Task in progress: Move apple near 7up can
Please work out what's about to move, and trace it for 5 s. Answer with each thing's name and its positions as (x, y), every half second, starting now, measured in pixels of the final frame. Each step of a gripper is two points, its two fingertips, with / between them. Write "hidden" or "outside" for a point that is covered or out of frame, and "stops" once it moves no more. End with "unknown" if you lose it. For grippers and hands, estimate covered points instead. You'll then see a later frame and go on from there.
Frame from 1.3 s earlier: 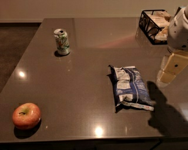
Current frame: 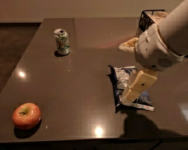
red apple: (26, 116) (26, 116) (26, 116) (26, 116) (26, 116) (26, 116) (27, 116) (27, 114) (36, 100) (50, 84) (64, 68)
robot gripper: (125, 104)/(120, 47) (97, 115)/(93, 55) (71, 127)/(68, 67) (51, 140)/(52, 78) (36, 146)/(40, 86) (32, 145)/(36, 90) (29, 138)/(33, 99) (29, 129)/(32, 105) (36, 114)/(39, 92) (49, 96)/(52, 77) (61, 78)/(65, 62)

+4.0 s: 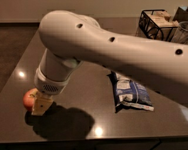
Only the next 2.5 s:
red apple: (36, 100) (50, 84) (64, 68) (73, 56) (74, 52) (75, 50)
robot gripper: (36, 114)/(39, 92) (49, 96)/(52, 77) (61, 78)/(65, 62) (69, 64)/(74, 51) (70, 60)/(75, 48) (71, 58)/(76, 46)

